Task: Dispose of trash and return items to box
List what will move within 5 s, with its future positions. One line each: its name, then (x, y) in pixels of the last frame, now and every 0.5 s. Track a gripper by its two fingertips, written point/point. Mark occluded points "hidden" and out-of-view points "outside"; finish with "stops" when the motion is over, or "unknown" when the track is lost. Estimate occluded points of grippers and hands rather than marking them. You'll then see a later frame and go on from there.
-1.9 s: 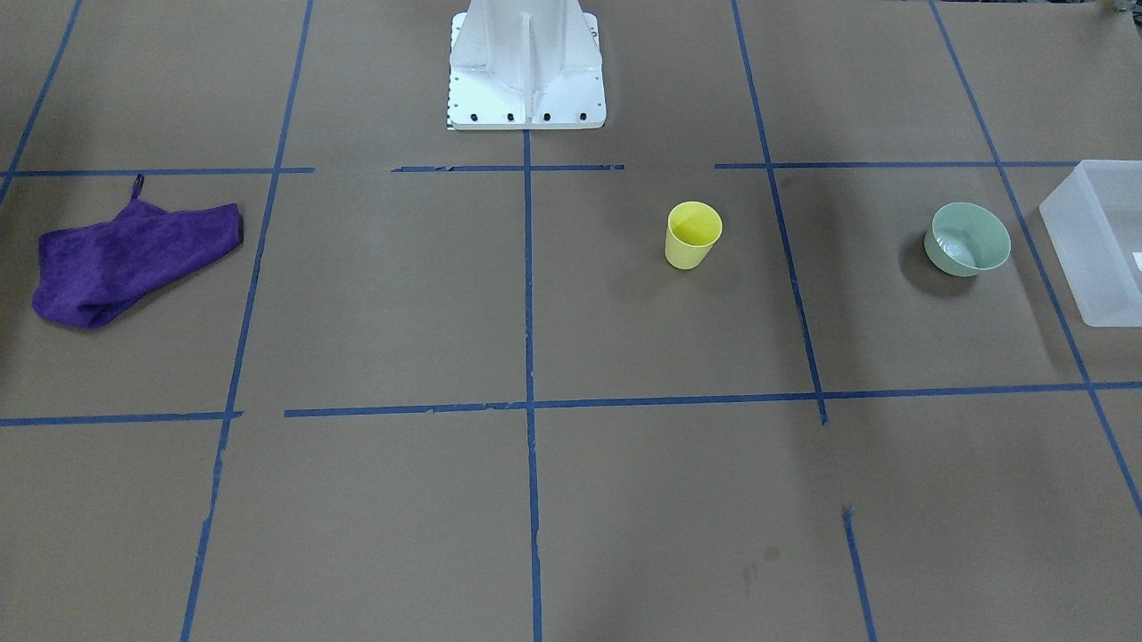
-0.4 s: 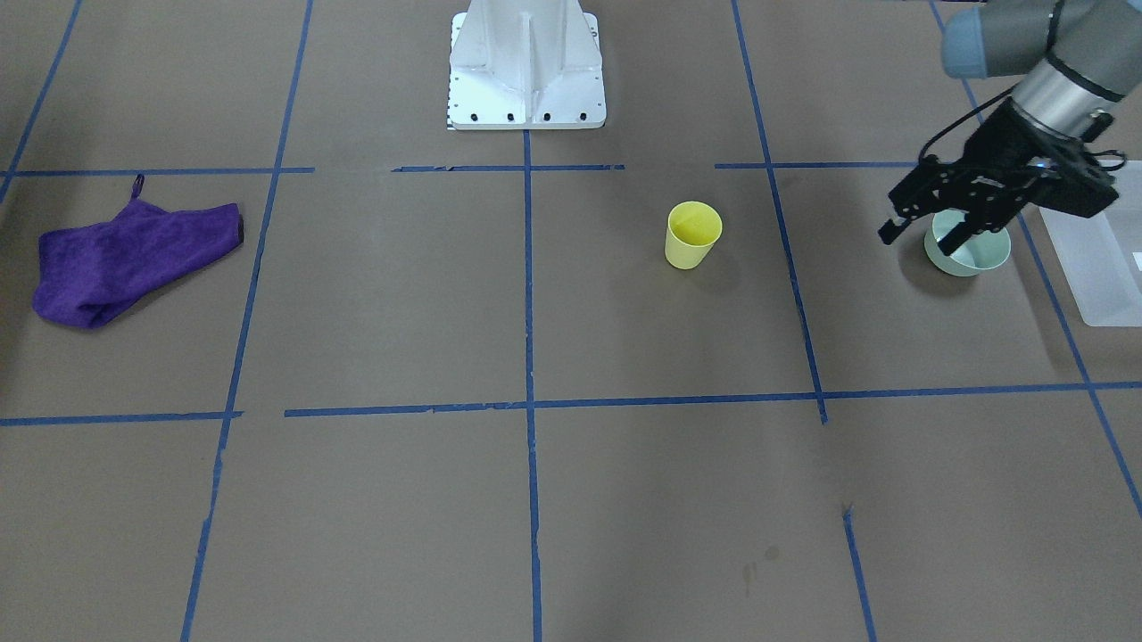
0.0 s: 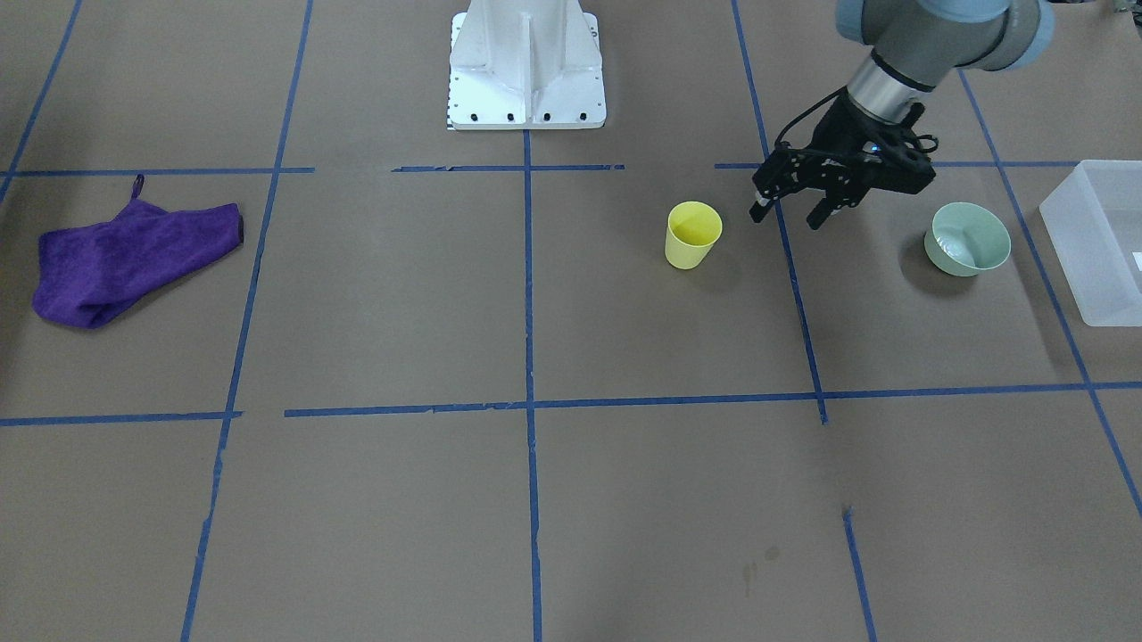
yellow cup: (692, 235) (692, 235) (692, 235) (692, 235) (696, 236) (723, 239) (750, 242) (854, 250) (963, 259) (1071, 267) (1128, 273)
robot's left gripper: (806, 232)/(752, 225) (750, 236)/(694, 238) (738, 234)/(683, 236) (732, 232)/(681, 233) (714, 238)/(700, 238) (721, 234)/(720, 234) (771, 244)/(769, 244) (851, 262)/(849, 262) (989, 265)/(987, 265) (1111, 269)/(1108, 269) outside
robot's right gripper: outside outside outside outside outside outside outside (110, 300)/(50, 301) (137, 290)/(79, 289) (134, 293)/(92, 291) (109, 296)/(108, 296)

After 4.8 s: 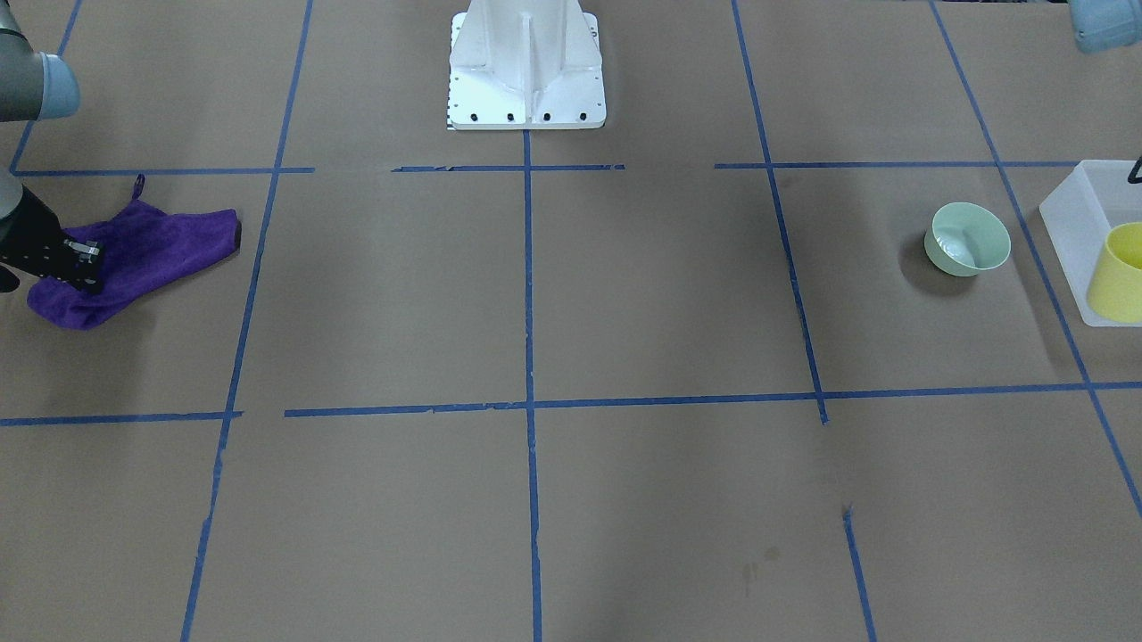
yellow cup: (1128, 273) hidden hidden hidden hidden (1137, 236) stops
purple cloth: (127, 262) (93, 279) (61, 293) (41, 283) (21, 272) (2, 262) hidden hidden hidden hidden hidden
robot's left gripper: outside outside outside outside outside outside outside outside outside outside (1113, 264)/(1048, 247)
robot's right gripper: (119, 295)/(107, 295) (94, 293)/(94, 293) (37, 265)/(36, 265) outside outside outside outside outside outside outside outside

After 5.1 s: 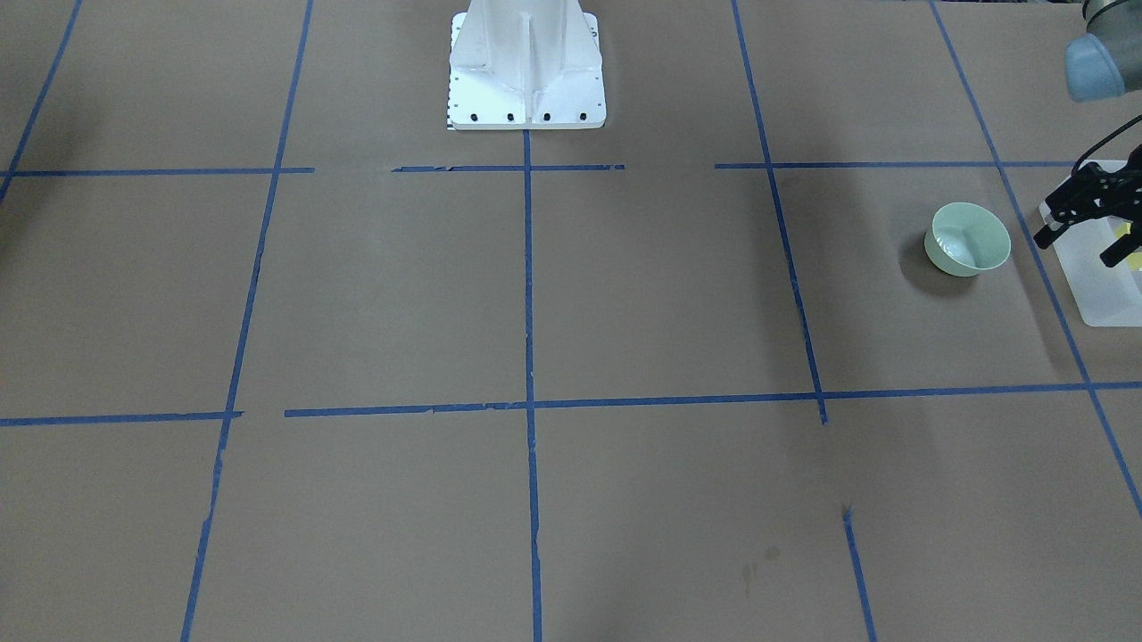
pale green bowl: (967, 239) (967, 239) (967, 239) (967, 239) (967, 239) (963, 239) (964, 236) (980, 222) (1023, 216) (1127, 229) hidden
robot's left gripper: (1098, 266)/(1035, 249) (1055, 272)/(995, 256) (1038, 277)/(980, 263) (1049, 250)/(992, 240) (1037, 243)/(982, 233) (1015, 243)/(969, 233) (989, 246)/(980, 243) (985, 232)/(984, 231) (1044, 229)/(1043, 229) outside outside

